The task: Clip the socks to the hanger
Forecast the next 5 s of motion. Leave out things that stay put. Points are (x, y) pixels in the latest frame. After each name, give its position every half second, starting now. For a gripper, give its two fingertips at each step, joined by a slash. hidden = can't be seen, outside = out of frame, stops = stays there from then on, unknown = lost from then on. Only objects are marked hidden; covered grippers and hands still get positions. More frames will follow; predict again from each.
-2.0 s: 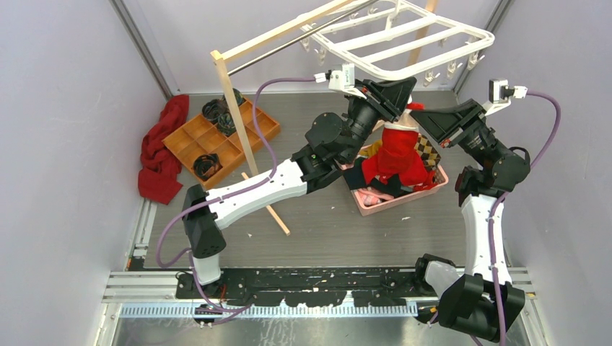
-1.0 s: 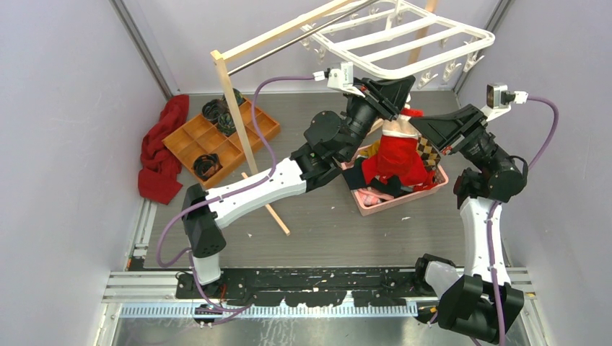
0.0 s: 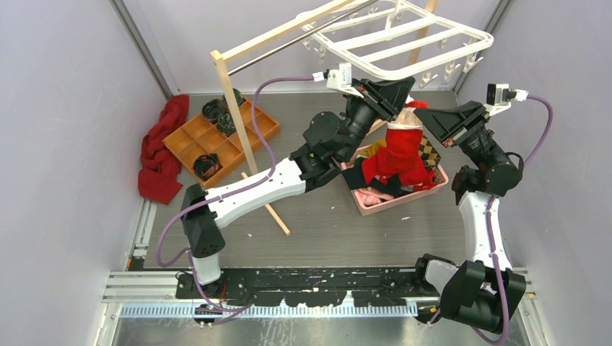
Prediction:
red Santa sock: (399, 145) (400, 144) (400, 144) (400, 144) (400, 143) (401, 141) (401, 141) (401, 141) (403, 142) (394, 148) (387, 152)
white clip hanger: (395, 37) (396, 37) (396, 37) (396, 37) (396, 37) (398, 35) (397, 35) (395, 37) (391, 40) (387, 41) (384, 42)
robot's left gripper: (405, 76)/(411, 76) (407, 77)/(412, 77) (407, 76)/(412, 77) (407, 76)/(412, 76) (408, 76)/(413, 76) (409, 75)/(415, 75) (411, 74)/(417, 75) (408, 74)/(419, 75) (398, 80)/(420, 82) (376, 101)/(399, 105) (345, 138)/(366, 149)
robot's right gripper: (417, 108)/(417, 108) (418, 106)/(418, 106) (418, 107)/(418, 107) (419, 107)/(419, 107) (419, 105)/(419, 105) (420, 100)/(420, 100) (421, 100)/(421, 100) (421, 100)/(421, 100) (420, 103)/(419, 103) (405, 129)/(404, 125) (400, 151)/(414, 143)

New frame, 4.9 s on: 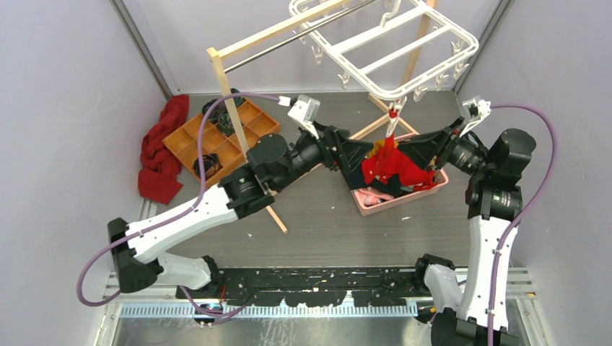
red sock with white pompom: (416, 174) (416, 174) (416, 174) (416, 174) (416, 174) (416, 173) (410, 178) (399, 186) (398, 189) (401, 190) (391, 194)
robot's left gripper: (351, 132)/(372, 142) (327, 173)/(346, 186) (317, 179)/(337, 190) (295, 185)/(315, 196) (288, 198)/(308, 209) (316, 194)/(333, 206) (342, 189)/(356, 207) (365, 196)/(379, 224) (375, 183)/(392, 205) (383, 191)/(389, 198) (379, 198)/(380, 199)
robot's right gripper: (400, 145)/(412, 138) (406, 172)/(424, 171) (410, 165)/(422, 169) (409, 160)/(417, 163) (407, 157)/(408, 158) (415, 156)/(416, 156) (413, 169)/(413, 169) (403, 180)/(403, 180) stops

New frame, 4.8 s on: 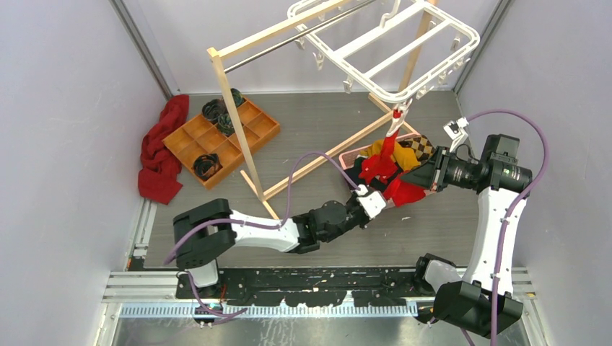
red sock with white pompom: (403, 191) (367, 200) (362, 230) (360, 226) (360, 219) (360, 218) (367, 214) (370, 208) (371, 215) stops
robot's left gripper: (383, 197)/(383, 198) (365, 202)/(366, 203) (358, 222)/(358, 221) (363, 216)/(363, 216) (365, 207)/(366, 206) (363, 209)/(364, 205) (344, 212)/(350, 210) (350, 217)/(355, 244) (362, 207)/(365, 228) (370, 189)/(374, 208) (377, 202)/(378, 210)
robot's right gripper: (401, 177)/(401, 177) (392, 180)/(397, 178) (382, 218)/(387, 191) (377, 242)/(377, 214) (363, 230)/(365, 211) (367, 218)/(367, 218) (374, 217)/(374, 216) (375, 212)/(375, 211) (378, 219)/(378, 218) (377, 217)/(377, 216) (377, 215)/(377, 213)

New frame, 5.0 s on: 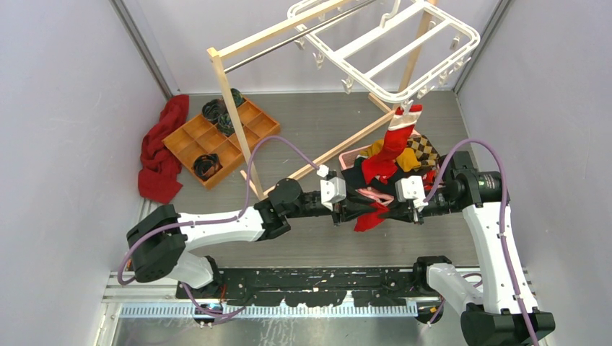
red sock with white pompom: (371, 217) (374, 219) (366, 215) (366, 213) (366, 209) (366, 212) (362, 211) (355, 206) (351, 201) (357, 199) (364, 197)
robot's left gripper: (377, 203)/(378, 209) (372, 202)/(372, 203) (367, 200)/(367, 201) (368, 201)/(368, 202) (357, 196)/(362, 221) (365, 192)/(369, 211) (368, 203)/(368, 204) (359, 191)/(359, 192) (355, 194)/(355, 195) (363, 188)/(363, 189) (370, 186)/(370, 187)
robot's right gripper: (377, 215)/(377, 213) (378, 221)/(376, 209) (377, 217)/(376, 202) (376, 207)/(376, 204) (376, 206)/(376, 205) (376, 202)/(375, 201) (376, 200)/(376, 199) (392, 174)/(398, 162) (424, 129)/(436, 115) (427, 118)/(439, 95) (421, 107)/(430, 86)

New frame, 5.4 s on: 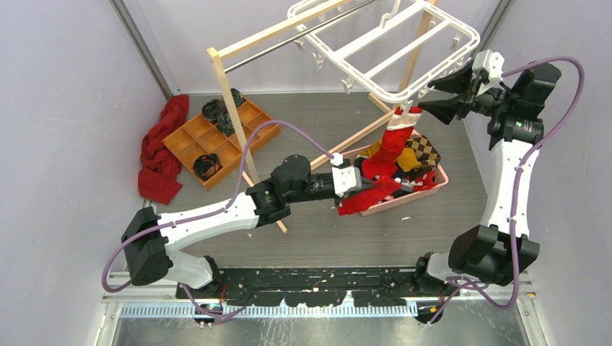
red Santa sock: (391, 145) (391, 145) (391, 145) (390, 144) (375, 141) (347, 138) (337, 129) (319, 124) stops
red sock with white pompom: (369, 195) (372, 191) (378, 185) (386, 177) (384, 170) (370, 163) (356, 153) (338, 134) (335, 132) (328, 129) (325, 129)
white clip hanger: (383, 42) (383, 42) (383, 42) (383, 42) (383, 41) (380, 39) (374, 36) stops
robot's left gripper: (376, 185)/(377, 186) (378, 182)/(378, 183) (388, 172)/(388, 173) (391, 166)/(391, 167) (393, 158)/(393, 159) (377, 152)/(378, 154) (360, 135)/(361, 136) (339, 111)/(340, 112) (337, 110)/(338, 111) (331, 106)/(332, 107) (329, 104)/(330, 105)
robot's right gripper: (419, 103)/(427, 84) (418, 103)/(425, 86) (418, 105)/(425, 88) (419, 89)/(423, 83) (407, 94)/(410, 89) (384, 101)/(386, 97) (362, 99)/(365, 94) (355, 96)/(358, 92) (358, 108)/(364, 100) (387, 121)/(397, 110) (444, 64)/(472, 58)

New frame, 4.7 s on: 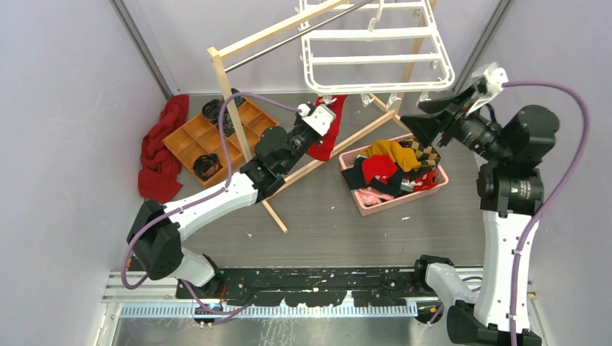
red Santa sock: (324, 123) (323, 123) (322, 122) (320, 121) (314, 129) (309, 138) (314, 143) (318, 147) (322, 152) (326, 156) (330, 161)
red sock with white pompom: (326, 129) (324, 129) (323, 128) (323, 128) (317, 134) (312, 144) (315, 151) (319, 158) (322, 165) (325, 172) (329, 179)
white clip hanger: (373, 35) (374, 36) (371, 37) (368, 38) (359, 43) (349, 48) (349, 50) (349, 51) stops
robot's left gripper: (330, 105)/(331, 106) (328, 106)/(329, 106) (327, 105)/(328, 106) (324, 102)/(325, 103) (323, 109)/(323, 109) (318, 114)/(319, 115) (315, 118)/(316, 118) (308, 125)/(309, 126) (308, 152)/(309, 153) (315, 157)/(315, 158) (327, 166)/(327, 167)
robot's right gripper: (403, 116)/(419, 103) (472, 37)/(495, 45) (442, 55)/(454, 70) (427, 61)/(433, 70) (413, 68)/(416, 73) (405, 76)/(410, 87) (426, 85)/(438, 99) (421, 123)/(438, 110) (384, 174)/(392, 149) (350, 185)/(358, 157) (344, 173)/(351, 147)

